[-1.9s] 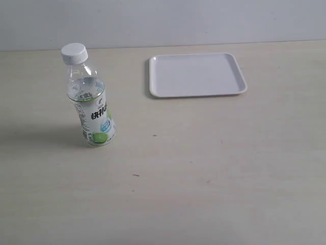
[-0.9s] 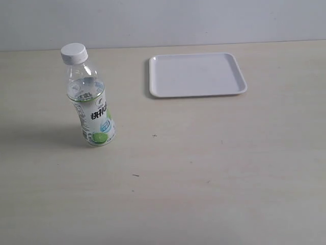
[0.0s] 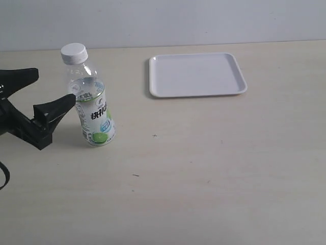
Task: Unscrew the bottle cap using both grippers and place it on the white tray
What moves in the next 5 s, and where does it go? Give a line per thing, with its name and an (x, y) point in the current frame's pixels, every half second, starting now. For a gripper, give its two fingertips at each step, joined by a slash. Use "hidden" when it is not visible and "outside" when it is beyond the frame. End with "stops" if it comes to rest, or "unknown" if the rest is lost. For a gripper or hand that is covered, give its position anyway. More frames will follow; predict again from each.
clear plastic bottle with lime label: (90, 103) (90, 103) (90, 103) (90, 103) (90, 103) (90, 103) (90, 103) (91, 103) (92, 101) (104, 110) (107, 112)
white bottle cap: (74, 54) (74, 54) (74, 54) (74, 54) (74, 54) (74, 54) (74, 54) (76, 54) (82, 52) (105, 64) (111, 67)
robot's left gripper: (40, 72)/(77, 98) (42, 77)/(84, 100) (68, 89)/(102, 115) (85, 98)/(113, 125) (90, 100)/(117, 127) (91, 96)/(118, 123) (92, 97)/(118, 124) (100, 103)/(117, 120) (104, 104)/(118, 122) (114, 112)/(125, 135) (114, 111)/(125, 134)

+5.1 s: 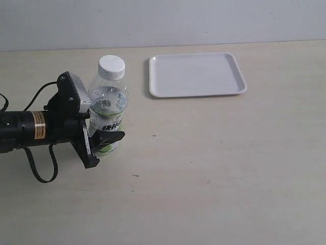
white bottle cap: (112, 67) (112, 69) (114, 72) stops
robot's right gripper: outside (281, 26)/(281, 26) (159, 61)/(160, 61) (103, 64)/(133, 49) (102, 82)/(131, 63) (100, 77)/(128, 59) (103, 87)/(129, 70) (102, 87)/(129, 70) (104, 85)/(127, 70) (104, 84)/(125, 71) (107, 86)/(122, 69)

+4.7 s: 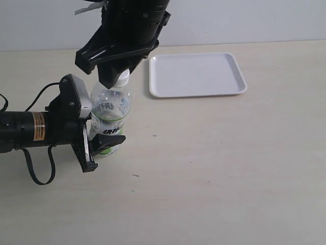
robot's right gripper: (105, 85)/(125, 71) (109, 88)/(120, 68) (118, 91)/(114, 67) (124, 90)/(112, 66) (110, 88)/(109, 52) (96, 80)/(122, 59) (101, 86)/(130, 67) (101, 81)/(126, 66) (106, 81)/(124, 66) (114, 85)/(118, 63) (125, 86)/(110, 63)

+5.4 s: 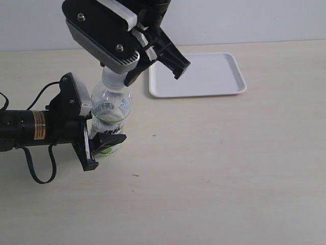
robot's right gripper: (129, 84)/(106, 65) (131, 81)/(103, 66) (134, 90)/(94, 62) (108, 93)/(108, 50) (95, 82)/(130, 57) (97, 83)/(133, 66) (104, 80)/(127, 70) (114, 87)/(119, 65) (129, 84)/(105, 66) (130, 81)/(103, 67) (130, 82)/(102, 67)

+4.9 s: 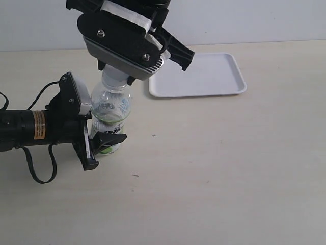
clear plastic bottle with lime label: (110, 114) (110, 114) (110, 114) (110, 114) (110, 114) (110, 114) (110, 114) (109, 114) (108, 112) (108, 103) (104, 93)
white bottle cap: (115, 75) (115, 73) (115, 73) (115, 73) (115, 73) (115, 73) (116, 73) (113, 72) (106, 68) (86, 40) hidden
robot's left gripper: (118, 113)/(127, 137) (118, 113)/(127, 137) (118, 113)/(127, 137) (118, 113)/(127, 137) (118, 113)/(127, 137) (118, 113)/(127, 137) (118, 113)/(127, 137) (118, 113)/(127, 137) (118, 113)/(127, 137) (117, 107)/(128, 129) (116, 98)/(130, 119)
robot's right gripper: (130, 82)/(102, 67) (131, 89)/(87, 63) (117, 92)/(90, 48) (101, 89)/(116, 49) (96, 90)/(129, 61) (102, 92)/(133, 62) (109, 84)/(126, 68) (121, 87)/(113, 63) (123, 86)/(97, 68) (113, 79)/(85, 61) outside

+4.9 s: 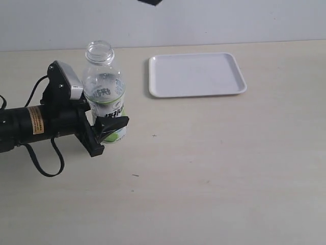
clear plastic bottle with lime label: (105, 94) (100, 89) (100, 93) (99, 91) (99, 91) (99, 91) (100, 96) (101, 101) (102, 104) (103, 105) (106, 107)
robot's left gripper: (117, 99)/(131, 120) (115, 95)/(130, 114) (113, 96)/(129, 113) (112, 95)/(129, 113) (112, 95)/(129, 113) (112, 95)/(129, 113) (113, 97)/(129, 114) (113, 106)/(129, 123) (115, 106)/(133, 129) (98, 105)/(119, 131) (92, 120)/(109, 148)
robot's right gripper: outside outside (175, 46)/(190, 38) (170, 74)/(184, 68) (170, 84)/(184, 78) (167, 86)/(187, 77) (170, 49)/(192, 41) (176, 36)/(199, 28) (176, 31)/(200, 22) (178, 29)/(202, 19) (197, 4)/outside

